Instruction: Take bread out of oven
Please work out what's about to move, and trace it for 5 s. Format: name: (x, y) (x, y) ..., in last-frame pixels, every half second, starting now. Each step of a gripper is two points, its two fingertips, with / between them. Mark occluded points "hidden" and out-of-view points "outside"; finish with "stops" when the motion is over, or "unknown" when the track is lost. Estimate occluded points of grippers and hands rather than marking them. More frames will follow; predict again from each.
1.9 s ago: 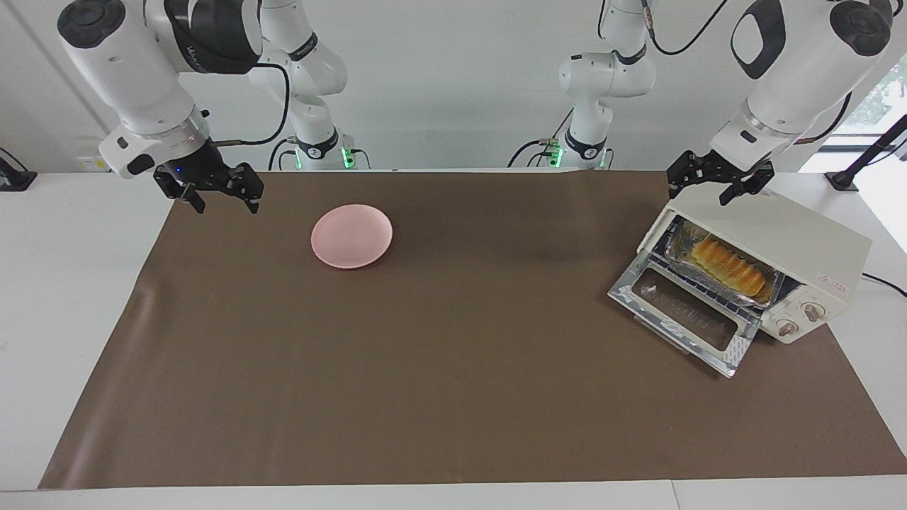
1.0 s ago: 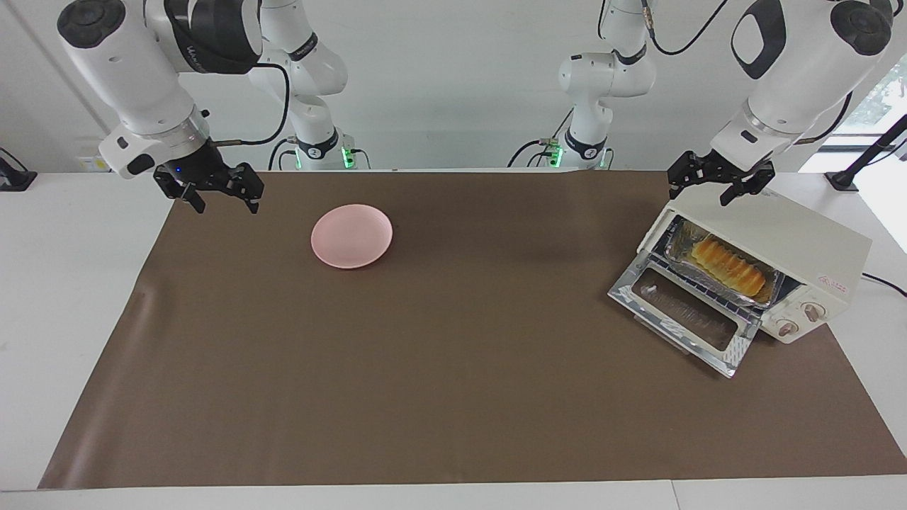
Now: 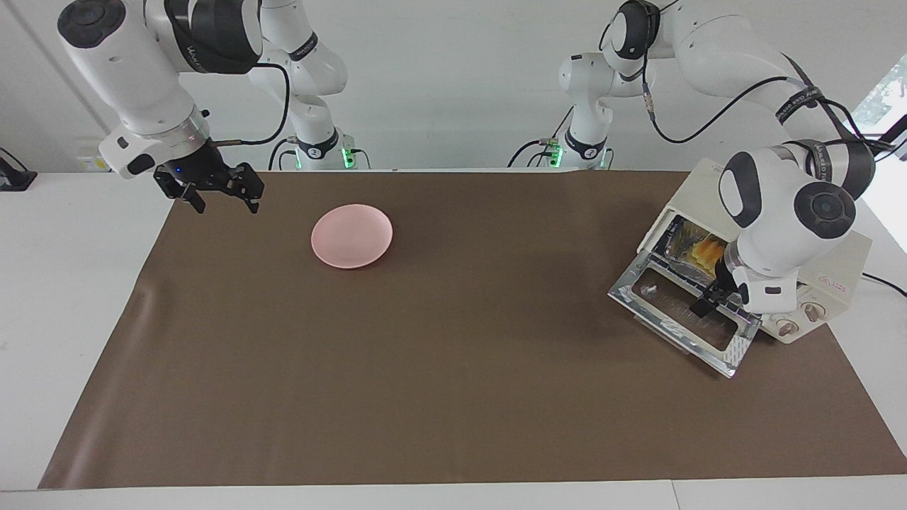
aluminium foil tray: (720, 265) (720, 265) (720, 265) (711, 277) (652, 291) (567, 288) (477, 276) (466, 280) stops
yellow ridged bread loaf: (728, 268) (728, 268) (728, 268) (721, 283) (659, 300) (569, 297) (476, 284) (469, 287) stops
robot's left gripper: (698, 309)/(725, 280) (696, 306)/(718, 275) (687, 305)/(705, 277) (697, 293)/(698, 292) (614, 305)/(615, 305) (470, 268)/(471, 267) (436, 277)/(437, 277) (419, 272)/(451, 270) (539, 256)/(582, 251) (658, 222)/(701, 218) (659, 187)/(701, 184)
robot's right gripper: (204, 208)/(254, 209) (204, 208)/(254, 209) (204, 208)/(254, 209) (204, 208)/(254, 209) (204, 208)/(254, 209) (204, 208)/(254, 209) (204, 208)/(254, 209) (204, 208)/(254, 209) (204, 208)/(254, 209) (204, 208)/(254, 208) (243, 217)/(293, 213)

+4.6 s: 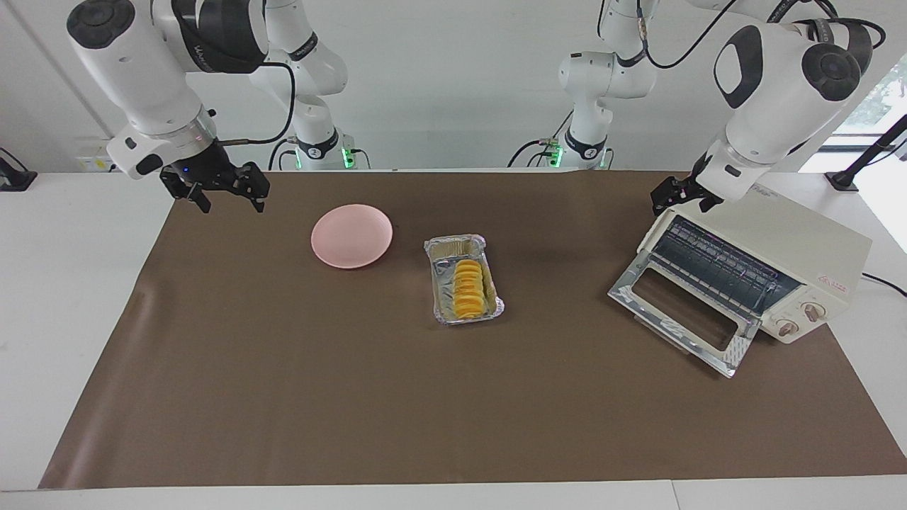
aluminium foil tray: (463, 281) (463, 281) (463, 281) (463, 281) (463, 281) (463, 281) (463, 281) (462, 281) (395, 305) (320, 313) (320, 313)
yellow ridged bread loaf: (468, 288) (468, 288) (468, 288) (468, 288) (468, 288) (468, 288) (468, 288) (466, 288) (400, 315) (329, 323) (329, 323)
robot's left gripper: (660, 214)/(703, 210) (657, 184)/(699, 181) (659, 190)/(701, 187) (655, 190)/(699, 189) (661, 190)/(706, 188) stops
robot's right gripper: (208, 208)/(258, 208) (266, 223)/(316, 218) (355, 255)/(400, 249) (398, 274)/(440, 269) (408, 283)/(447, 279) (408, 280)/(446, 279) (418, 270)/(446, 270) (431, 272)/(432, 272) (362, 290)/(363, 290) (297, 295)/(298, 295) (300, 296)/(300, 296)

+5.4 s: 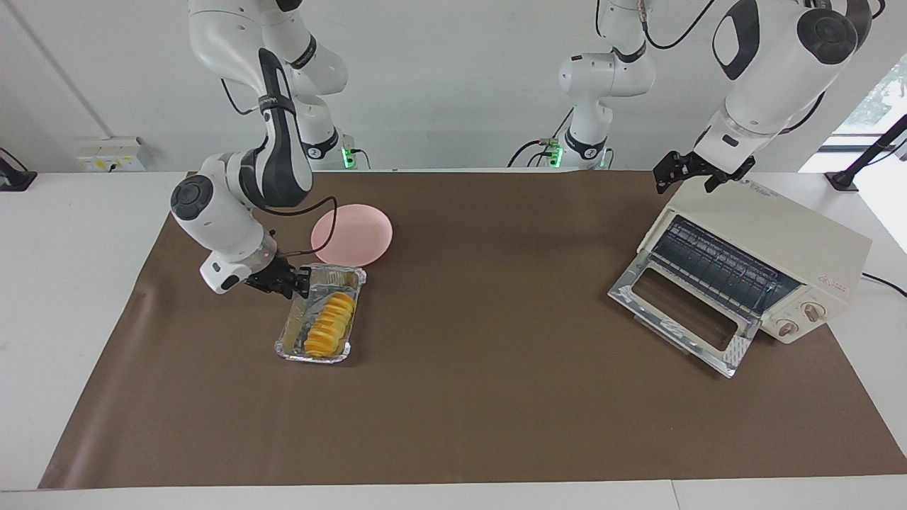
yellow ridged bread loaf: (329, 324) (329, 324) (329, 324) (329, 324) (329, 324) (329, 324) (329, 324) (329, 324) (328, 324) (323, 297) (310, 226)
robot's right gripper: (292, 295)/(305, 295) (292, 296)/(332, 293) (312, 301)/(350, 301) (312, 308)/(349, 309) (312, 306)/(346, 309) (310, 304)/(342, 308) (316, 306)/(336, 309) (328, 307)/(330, 308) (330, 309)/(331, 309) (323, 279)/(324, 279) (307, 193)/(309, 193)

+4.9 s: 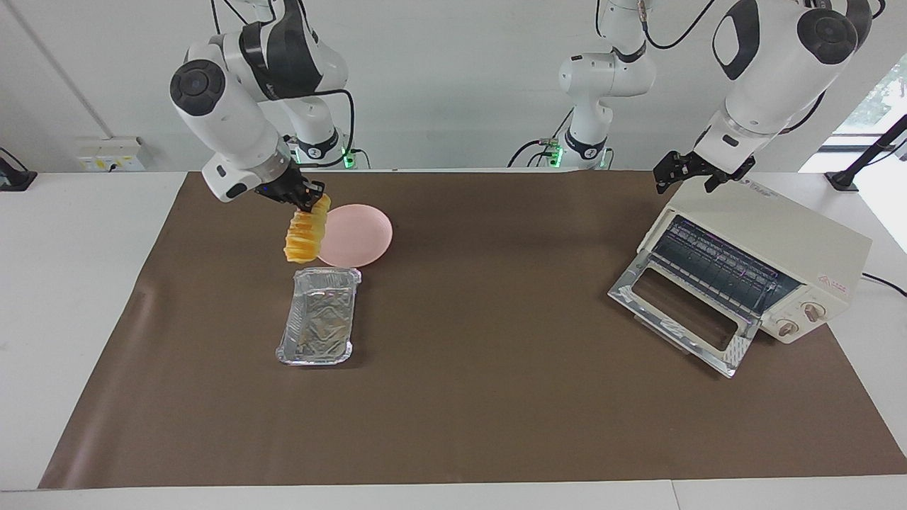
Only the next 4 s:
yellow ridged bread loaf: (308, 228) (321, 218) (343, 225) (349, 230) stops
robot's right gripper: (307, 209)/(308, 209) (321, 185)/(323, 185) (343, 206)/(344, 206) (350, 211)/(351, 212) (350, 216)/(352, 216) (334, 214)/(357, 214) (279, 208)/(322, 211) (221, 187)/(271, 190) (208, 186)/(256, 191)

